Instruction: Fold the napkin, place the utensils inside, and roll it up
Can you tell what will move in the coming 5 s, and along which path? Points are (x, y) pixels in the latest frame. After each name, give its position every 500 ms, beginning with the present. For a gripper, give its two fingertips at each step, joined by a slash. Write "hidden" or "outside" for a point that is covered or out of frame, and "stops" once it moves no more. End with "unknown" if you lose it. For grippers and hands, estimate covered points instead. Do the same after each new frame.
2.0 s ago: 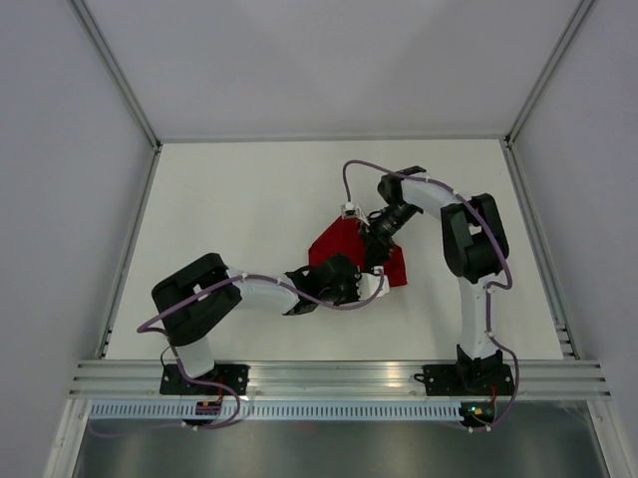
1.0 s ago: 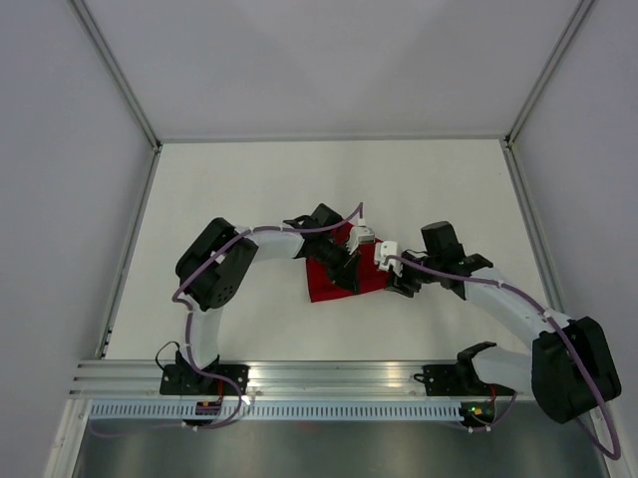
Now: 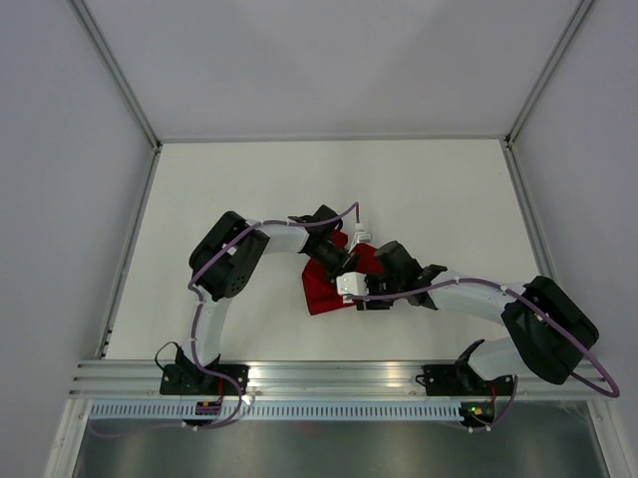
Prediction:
robot's left gripper: (355, 299)/(356, 299) (352, 294)/(353, 295) (342, 277)/(344, 278) (343, 286)/(345, 287) (344, 289)/(345, 289) (347, 294)/(349, 294) (348, 297)/(349, 297) (348, 298)/(349, 299) (345, 295)/(348, 296) (340, 285)/(346, 287) (313, 249)/(321, 251)
robot's right gripper: (363, 304)/(361, 290) (359, 294)/(359, 292) (351, 280)/(351, 278) (357, 289)/(355, 281) (367, 300)/(363, 285) (360, 302)/(355, 283) (358, 303)/(354, 288) (355, 295)/(354, 293) stops

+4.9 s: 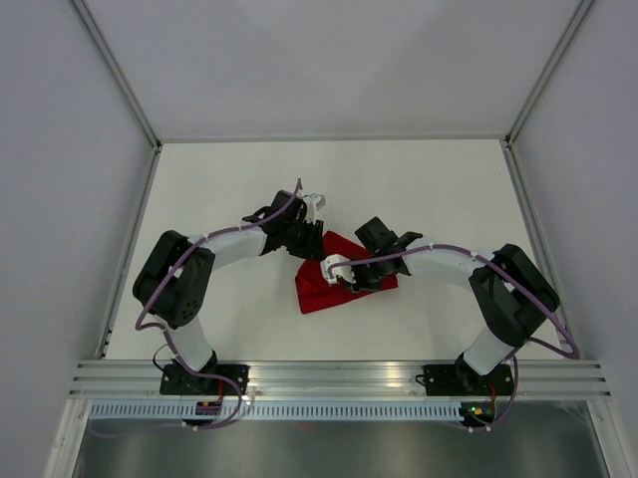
red cloth napkin: (339, 276) (338, 276) (339, 275) (343, 273) (346, 272) (347, 272) (348, 271) (350, 271) (351, 274) (350, 283) (348, 290)
robot's left gripper: (317, 255)/(325, 257) (249, 197)/(274, 190) (235, 184)/(265, 190) (313, 219)/(338, 247) (343, 272)/(351, 302) (352, 282)/(356, 308) (351, 281)/(354, 299) (354, 287)/(356, 295) (355, 287)/(356, 293) (354, 294)/(355, 297) (351, 303)/(352, 304)
robot's right gripper: (352, 292)/(352, 291) (351, 292)/(350, 290) (349, 289)/(348, 288) (352, 290)/(352, 289) (354, 292)/(354, 292) (355, 293)/(355, 292) (356, 293)/(356, 292) (358, 292)/(358, 291) (359, 283)/(359, 275) (386, 241)/(390, 231) (400, 266)/(405, 249)

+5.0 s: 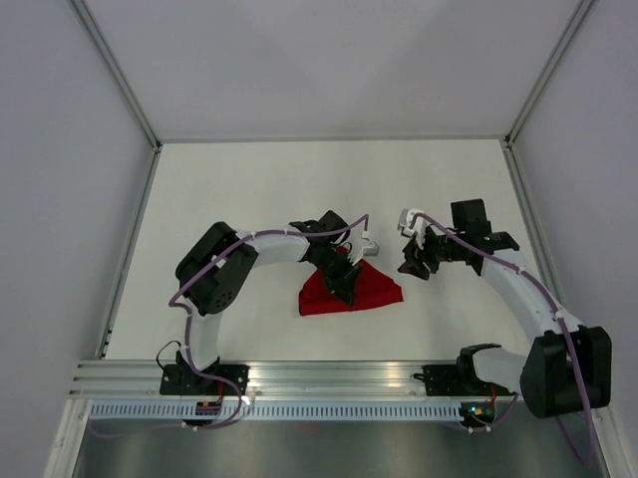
robot's left gripper: (351, 303)/(352, 305) (352, 310)/(353, 310) (351, 310)/(352, 310) (351, 310)/(352, 310) (349, 308)/(350, 308) (341, 291)/(345, 291) (318, 245)/(324, 245) (283, 222)/(297, 225) (337, 254)/(347, 270) (350, 274)/(355, 294) (351, 283)/(354, 304)
robot's right gripper: (397, 269)/(401, 251) (373, 308)/(371, 288) (365, 323)/(361, 304) (359, 319)/(355, 301) (354, 310)/(354, 307) (353, 308)/(352, 306) (357, 297)/(357, 295) stops

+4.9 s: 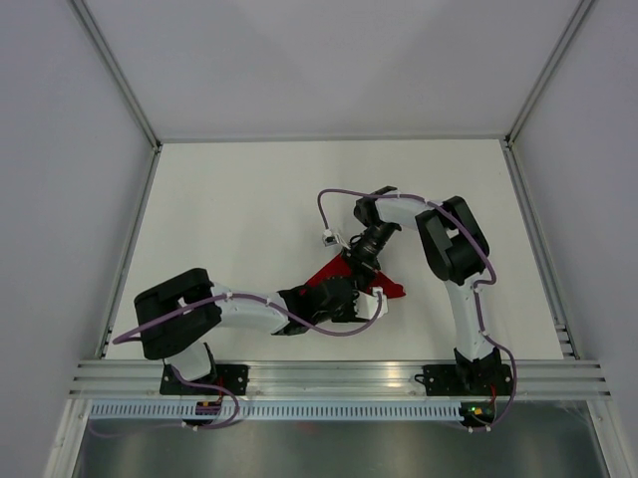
red cloth napkin: (351, 284) (352, 282) (353, 281) (353, 280) (354, 281) (354, 285) (350, 294) (347, 301) (346, 303) (343, 299) (341, 294)
robot's left gripper: (351, 282)/(355, 303) (352, 286)/(355, 297) (355, 290)/(356, 295) (356, 289)/(357, 292) (356, 288)/(356, 290) (358, 292)/(359, 293) (353, 304)/(354, 305) (351, 307)/(352, 307) (350, 308)/(351, 308) (338, 286)/(343, 288) (304, 233)/(316, 237)
robot's right gripper: (356, 294)/(356, 294) (356, 295)/(356, 294) (358, 294)/(358, 291) (366, 267)/(366, 259) (402, 250)/(407, 237) (378, 291)/(379, 271) (367, 309)/(365, 288) (362, 313)/(359, 295) (357, 306)/(356, 299) (356, 306)/(355, 299) (354, 299)/(352, 293)

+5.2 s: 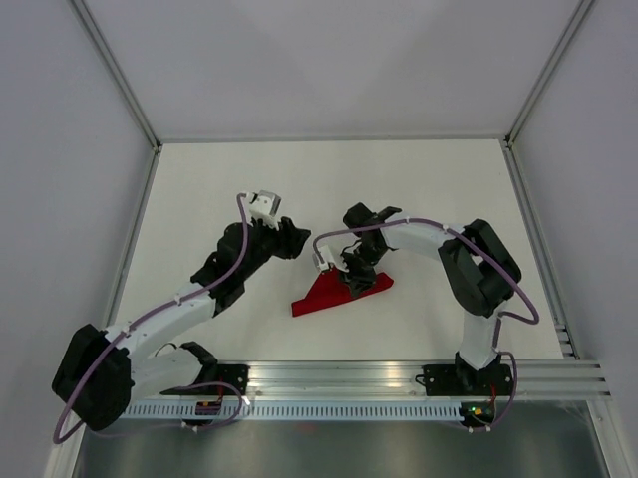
red cloth napkin: (340, 292) (341, 293) (344, 296) (345, 297) (346, 298) (349, 300) (353, 294) (353, 302) stops
robot's left gripper: (295, 225)/(310, 230) (297, 235)/(318, 248) (324, 265)/(339, 285) (344, 294)/(352, 315) (349, 301)/(351, 305) (352, 298)/(353, 300) (359, 296)/(359, 297) (360, 304)/(361, 304) (358, 307)/(358, 308) (355, 306)/(357, 307) (324, 256)/(332, 259)
robot's right gripper: (352, 296)/(350, 291) (353, 299)/(352, 295) (355, 304)/(354, 301) (355, 304)/(354, 301) (355, 304)/(354, 301) (369, 256)/(370, 246) (390, 270)/(393, 252) (375, 308)/(373, 286) (368, 314)/(364, 292) (364, 306)/(363, 301) (363, 304)/(362, 301)

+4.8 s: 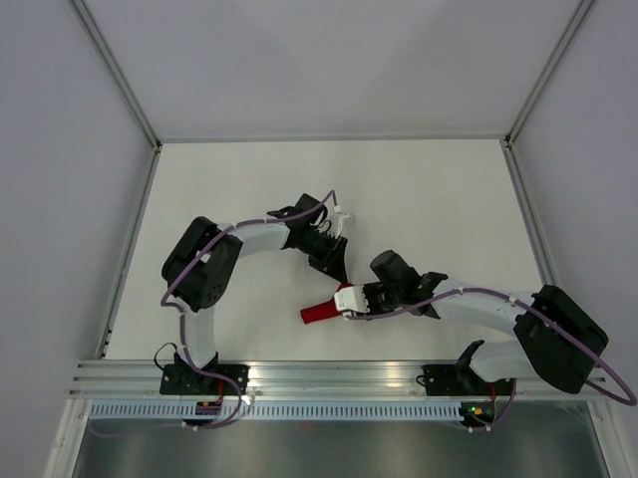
red cloth napkin: (349, 304) (348, 300) (348, 297) (349, 299) (351, 301) (353, 303) (353, 301) (352, 298) (357, 287) (367, 272) (374, 250)
robot's left gripper: (340, 278)/(346, 281) (285, 225)/(298, 227) (279, 210)/(296, 218) (313, 243)/(329, 260) (344, 289)/(351, 309) (355, 304)/(359, 324) (353, 301)/(355, 310) (354, 299)/(355, 303) (357, 286)/(358, 288) (369, 269)/(371, 270) (374, 248)/(376, 248)
robot's right gripper: (363, 304)/(362, 300) (361, 301)/(360, 298) (360, 296)/(359, 293) (360, 297)/(359, 296) (362, 302)/(361, 301) (363, 304)/(362, 303) (363, 304)/(362, 303) (363, 294)/(360, 283) (390, 205)/(400, 192) (428, 194)/(445, 184) (429, 207)/(445, 199)

